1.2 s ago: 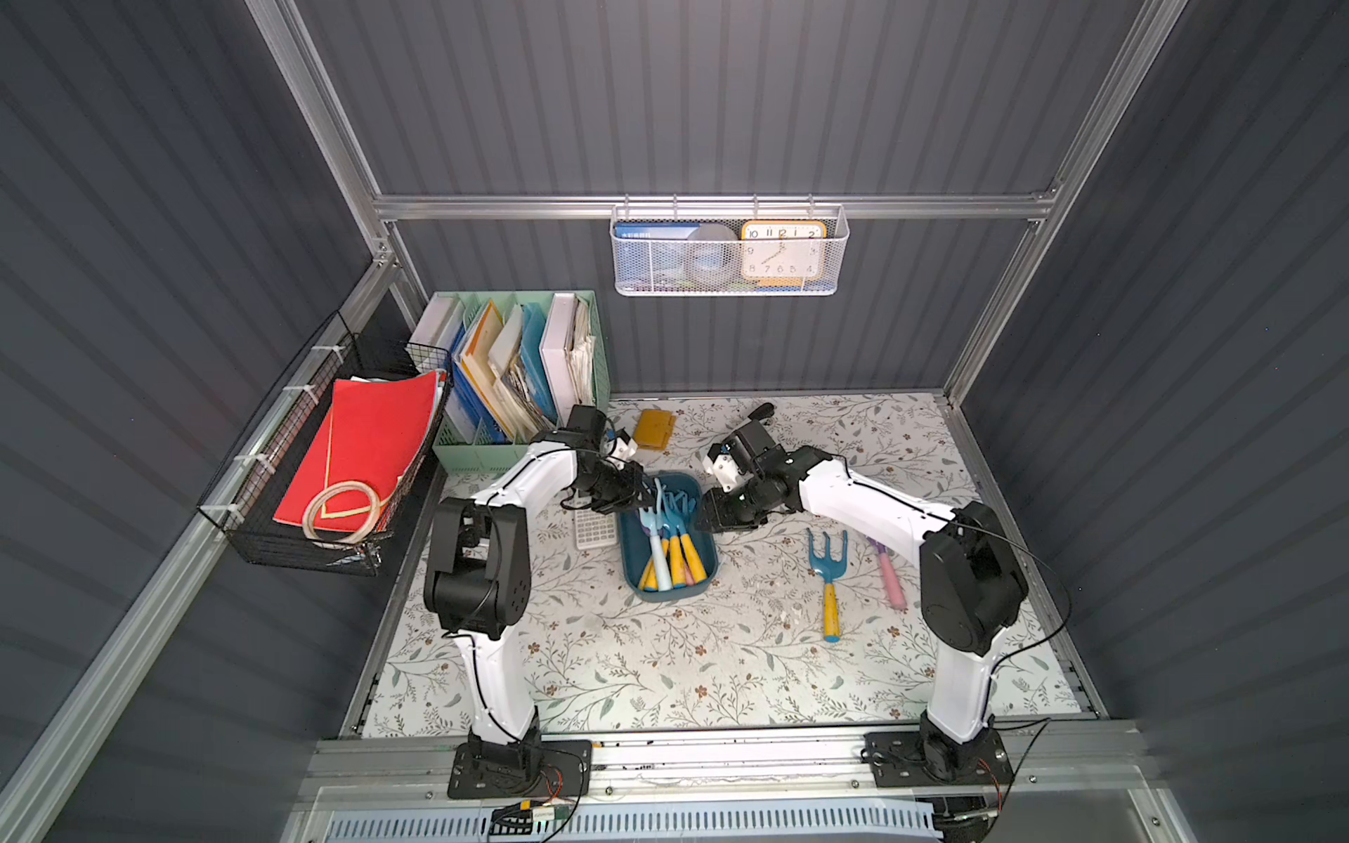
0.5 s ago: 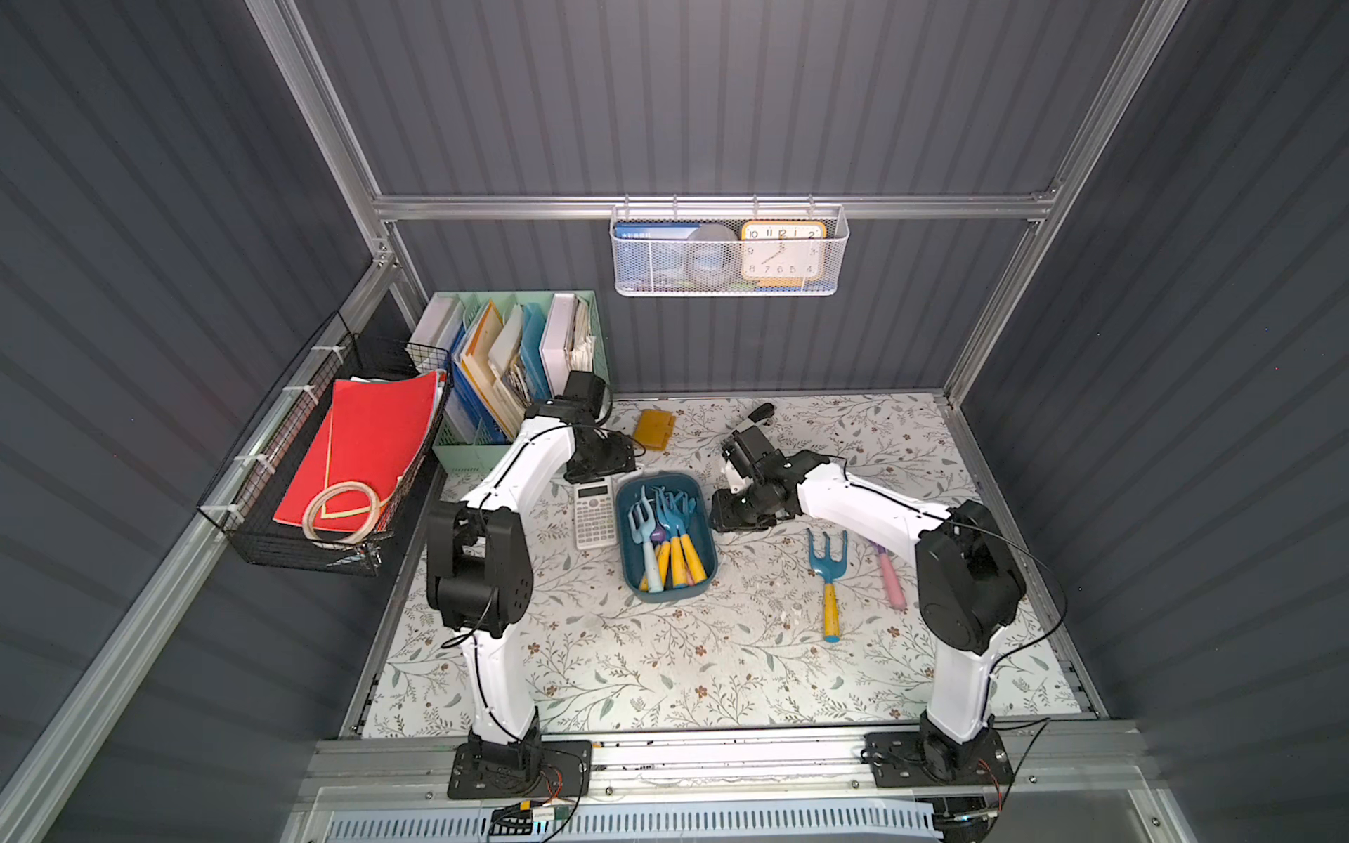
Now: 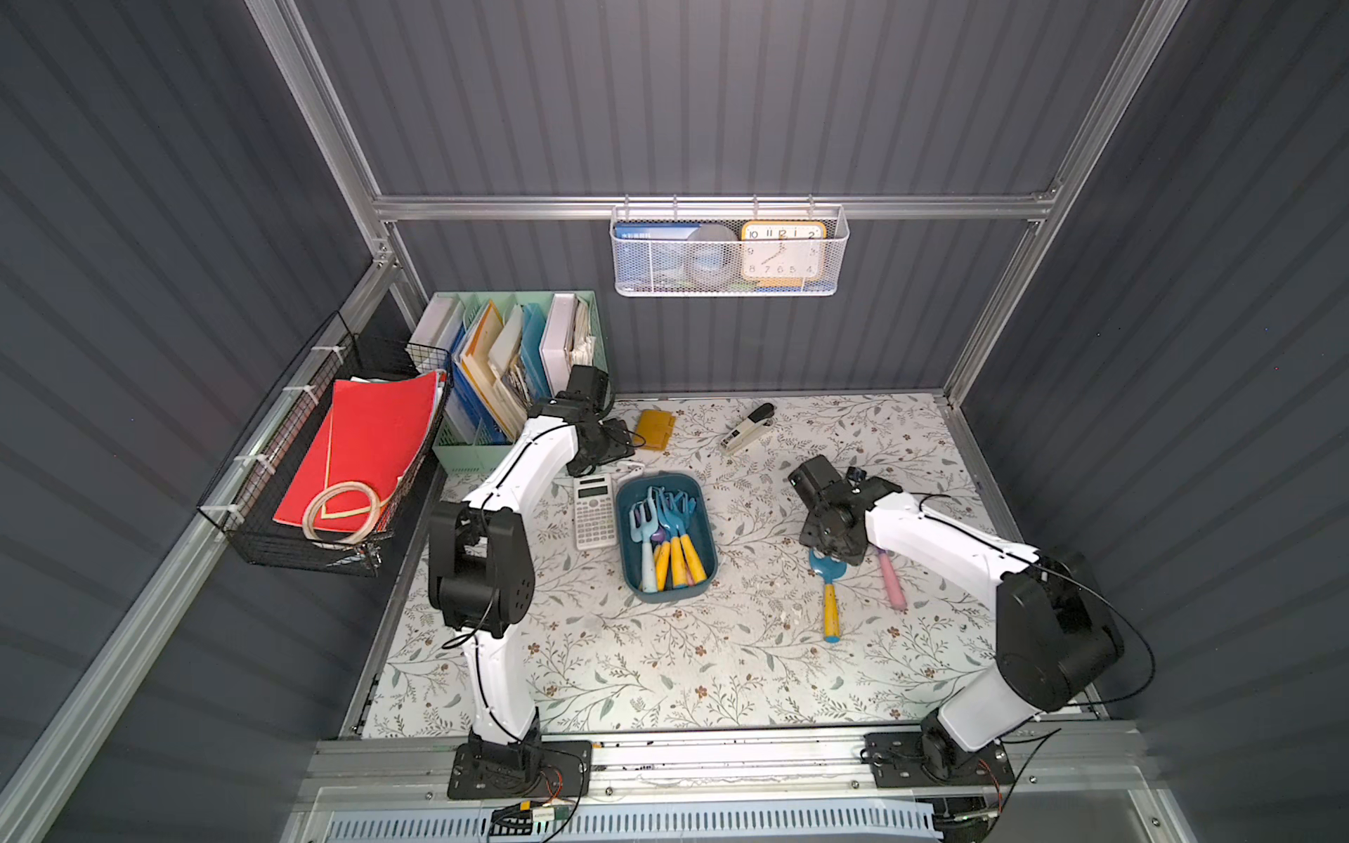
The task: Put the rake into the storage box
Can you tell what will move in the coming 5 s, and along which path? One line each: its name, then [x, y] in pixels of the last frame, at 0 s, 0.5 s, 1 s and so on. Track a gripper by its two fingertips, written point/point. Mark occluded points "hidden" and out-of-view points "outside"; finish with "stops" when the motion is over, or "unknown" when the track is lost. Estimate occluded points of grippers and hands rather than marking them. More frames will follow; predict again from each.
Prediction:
blue rake with yellow handle: [828, 582] [811, 572] [768, 544] [708, 491] [685, 499] [666, 523] [672, 536] stops
purple rake with pink handle: [885, 563] [885, 563] [885, 563] [885, 563] [885, 563] [885, 563] [885, 563] [885, 563] [885, 563] [871, 558] [809, 539]
robot's left gripper: [589, 461]/[625, 448] [596, 468]/[630, 455] [635, 472]/[669, 456] [662, 471]/[687, 457] [674, 464]/[684, 458] [668, 484]/[669, 484] [656, 517]/[678, 512] [627, 474]/[655, 471] [615, 471]/[644, 467] [617, 476]/[645, 472] [623, 476]/[655, 469]
robot's right gripper: [814, 535]/[842, 545] [816, 620]/[834, 626] [752, 553]/[763, 554] [703, 518]/[713, 517] [684, 521]/[693, 518] [687, 538]/[705, 533] [695, 532]/[714, 526] [775, 515]/[801, 520] [860, 538]/[889, 553] [863, 578]/[889, 594] [813, 581]/[822, 585]

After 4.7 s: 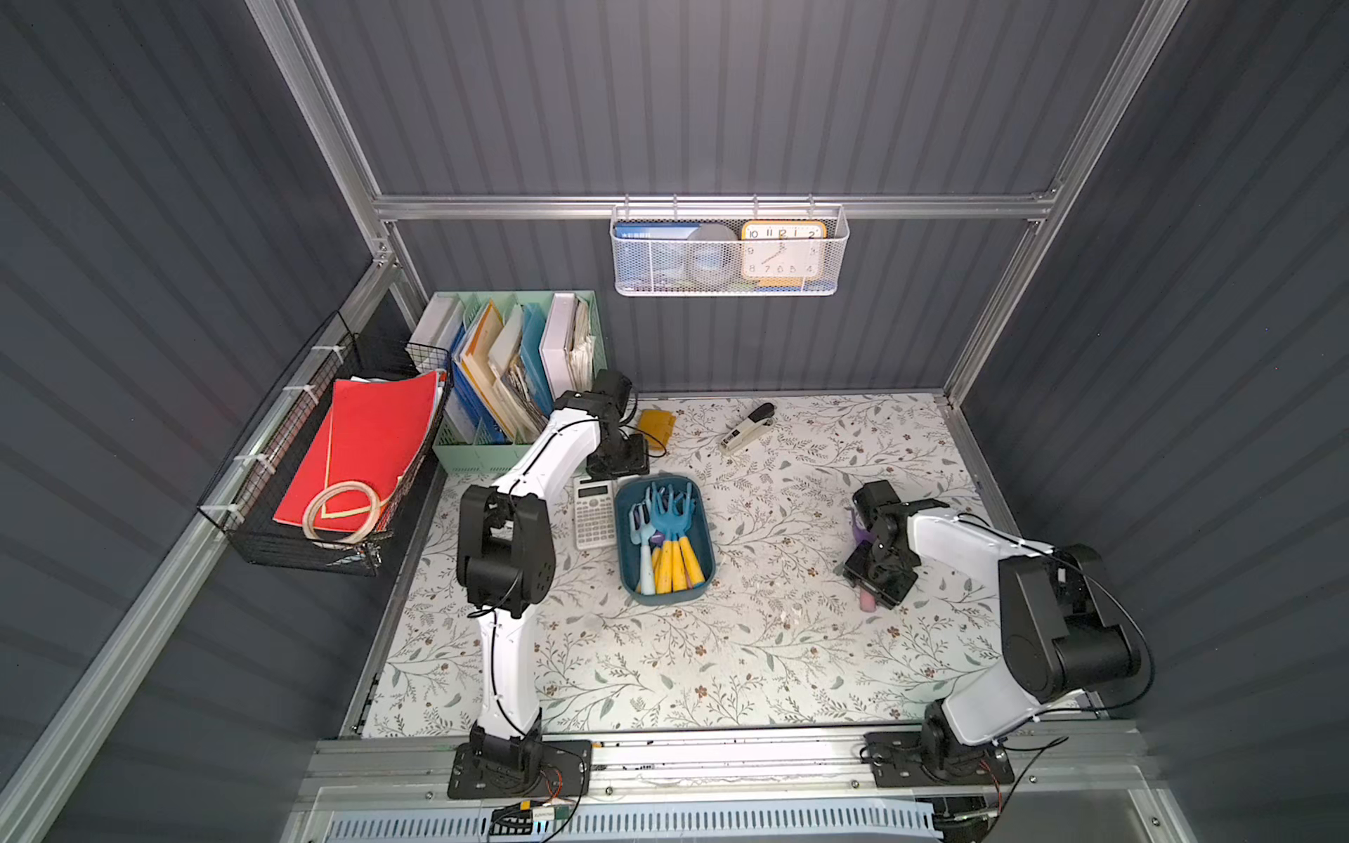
purple rake with pink handle: [864, 556] [784, 527] [730, 498] [698, 507] [685, 522] [680, 534] stops
robot's left gripper: [618, 475]/[646, 471] [640, 477]/[672, 469] [675, 475]/[699, 465] [687, 464]/[692, 463] [675, 485]/[676, 485] [653, 504]/[680, 497] [548, 478]/[599, 468] [482, 540]/[528, 524] [495, 530]/[542, 512] [501, 520]/[549, 504] [502, 520]/[549, 504]
robot's right gripper: [853, 586]/[875, 601] [773, 558]/[783, 560] [725, 525]/[735, 525] [699, 538]/[708, 536] [697, 544]/[711, 540] [701, 541]/[715, 537] [797, 512]/[815, 515] [897, 509]/[918, 514] [890, 509]/[940, 522] [875, 498]/[925, 506] [875, 494]/[925, 503]

